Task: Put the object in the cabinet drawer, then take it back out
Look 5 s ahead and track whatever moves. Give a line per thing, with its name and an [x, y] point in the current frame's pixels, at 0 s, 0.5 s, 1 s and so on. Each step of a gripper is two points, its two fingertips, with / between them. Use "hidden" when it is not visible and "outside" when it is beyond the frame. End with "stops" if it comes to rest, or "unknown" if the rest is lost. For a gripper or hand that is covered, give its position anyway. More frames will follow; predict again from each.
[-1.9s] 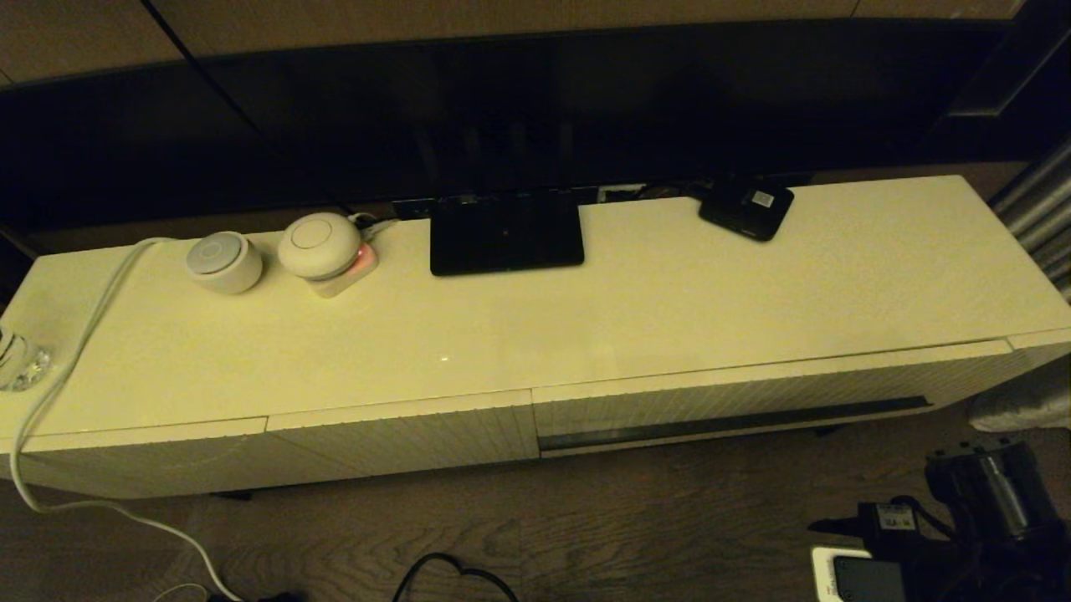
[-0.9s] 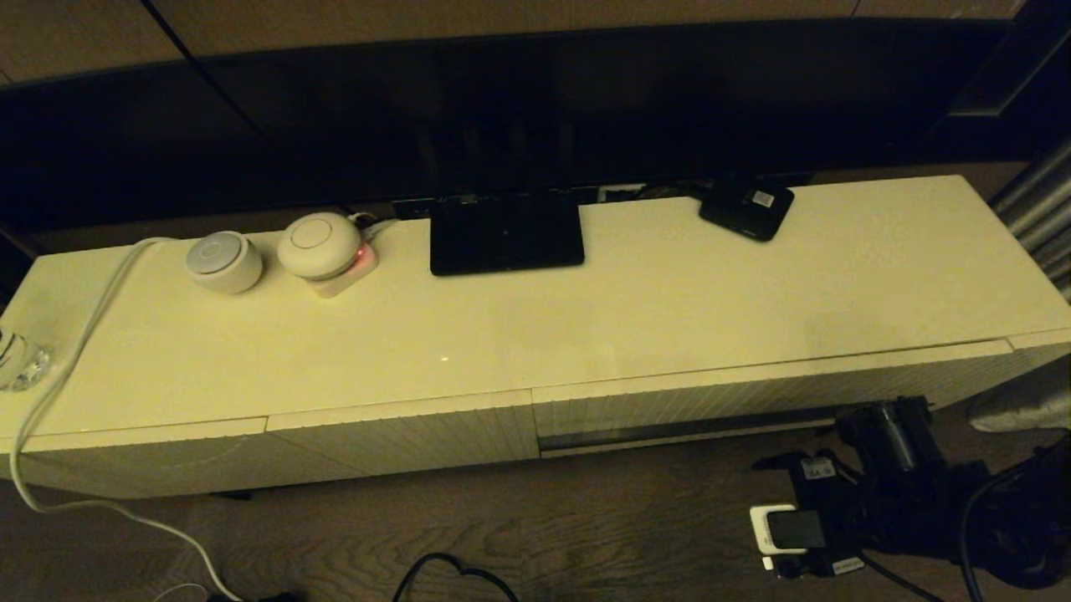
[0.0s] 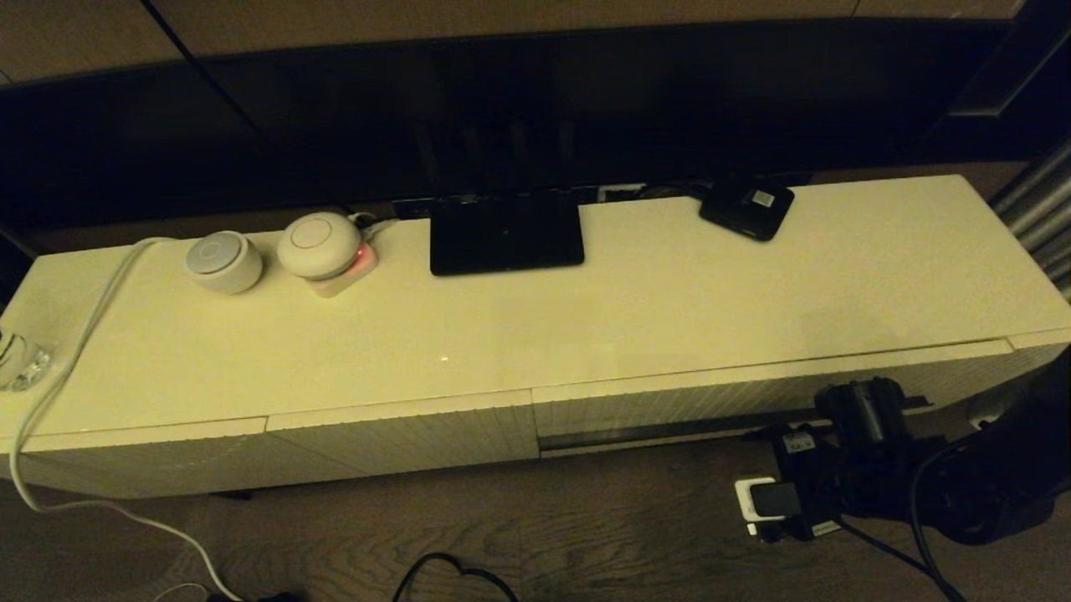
white cabinet drawer: [758, 390] [758, 390] [758, 390] [758, 390] [758, 390] [759, 393] [770, 421] stops
robot's right gripper: [762, 514]/[743, 437] [761, 507]/[742, 432] [757, 493]/[741, 419] [752, 484]/[738, 412] [756, 497]/[741, 425] [765, 526]/[746, 448] [785, 584]/[757, 497] [794, 587]/[765, 496] outside/[810, 538] [888, 591]/[888, 589] [936, 566]/[937, 564]

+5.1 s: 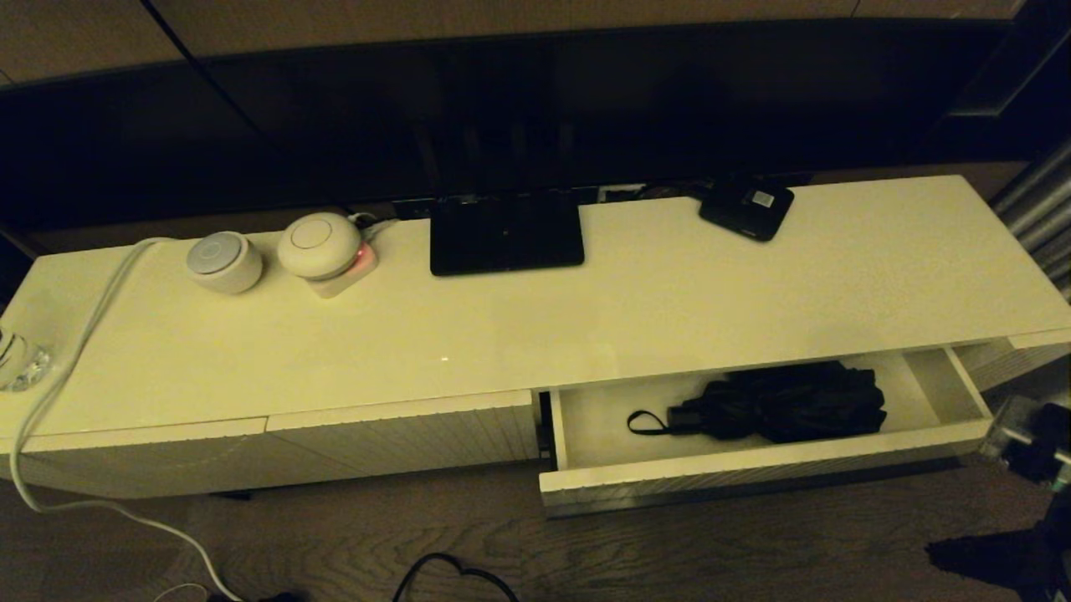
white cabinet drawer: [770, 421] [770, 421] [770, 421] [772, 426] [775, 431] [778, 436] [784, 453] [790, 471] stops
black folding umbrella: [780, 403] [780, 403] [780, 403] [782, 408] [785, 415] [788, 421] [796, 447] [804, 469] stops
robot's right gripper: [930, 556]/[931, 554] [879, 477]/[881, 477] [839, 440]/[841, 440] [819, 434]/[821, 434] [813, 452]/[815, 453] [825, 484]/[827, 484] [844, 531]/[846, 531] [846, 581]/[848, 581] [832, 580]/[834, 579] [847, 516]/[848, 516] [895, 505]/[895, 503]

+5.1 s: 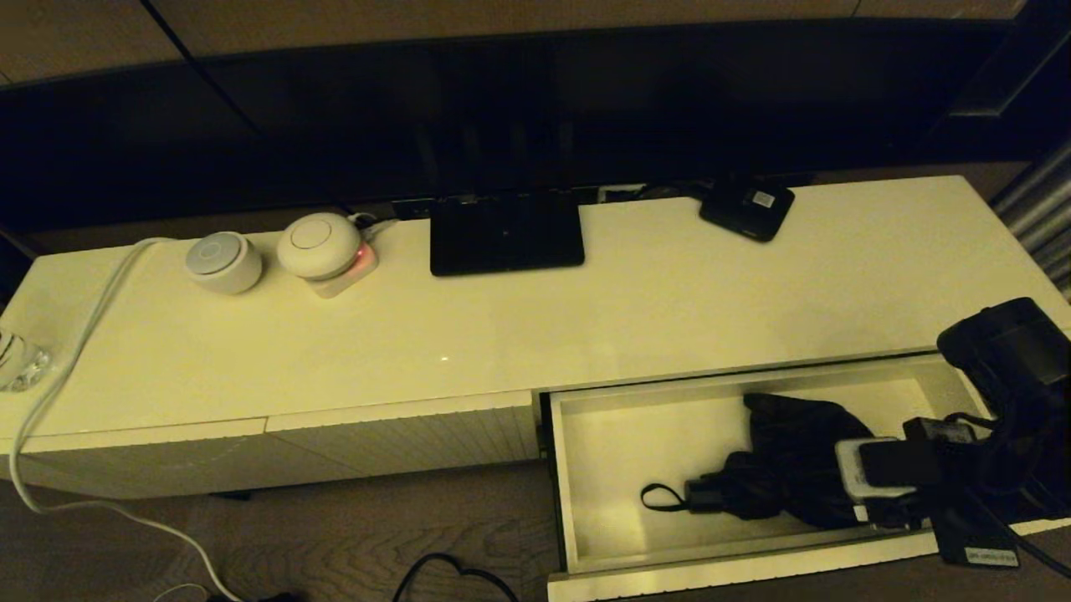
black folding umbrella: [807, 468] [807, 468] [807, 468] [807, 468] [807, 468] [807, 468] [807, 469] [809, 469] [813, 469] [822, 441] [832, 362]
robot's right gripper: [881, 511]/[881, 509] [871, 523]/[861, 500] [883, 537]/[853, 466] [882, 553]/[846, 467] [875, 525]/[839, 439] [865, 516]/[829, 431] [840, 518]/[808, 438] [832, 507]/[812, 455] [832, 493]/[827, 480] [855, 477]/[850, 462] [864, 394]/[861, 379]

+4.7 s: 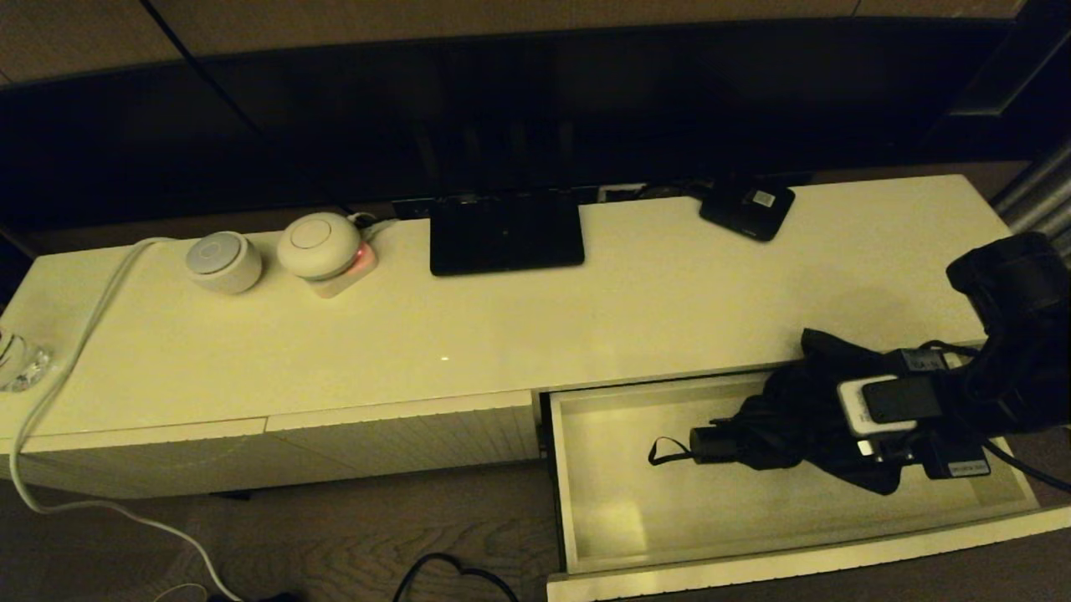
white cabinet drawer: [793, 475] [793, 475] [793, 475] [793, 475] [793, 475] [793, 475] [793, 475] [793, 475] [793, 475] [793, 475] [785, 455]
black folding umbrella: [827, 420] [837, 312] [836, 252] [823, 264] [822, 277] [815, 289] stops
robot's right gripper: [855, 438]/[851, 424] [876, 334]/[874, 318] [849, 268]/[850, 254] [840, 283]/[841, 269] [841, 305]/[842, 281] [850, 313]/[856, 246] [931, 420]/[931, 349] [918, 571]/[917, 568] outside outside [804, 540]/[804, 538]

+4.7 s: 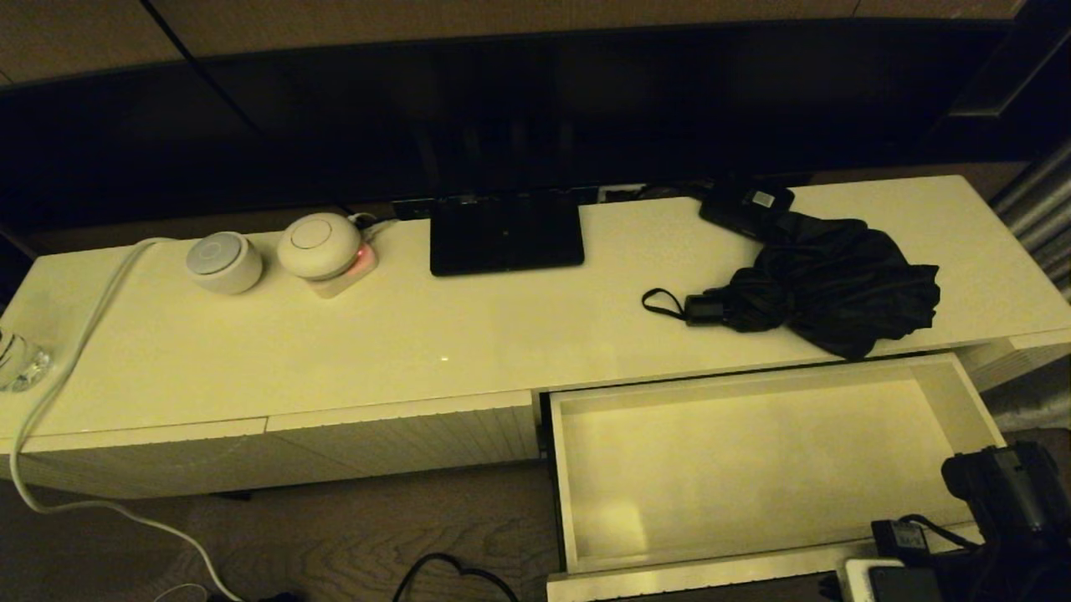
white cabinet drawer: [793, 475] [781, 444] [768, 414] [760, 393] stops
robot's right gripper: [825, 593]/[824, 591] [798, 521]/[798, 519] [787, 452]/[787, 450] [771, 408]/[771, 406] [768, 394]/[768, 393] [837, 437]/[837, 436] [1041, 454]/[1044, 452] outside outside outside outside

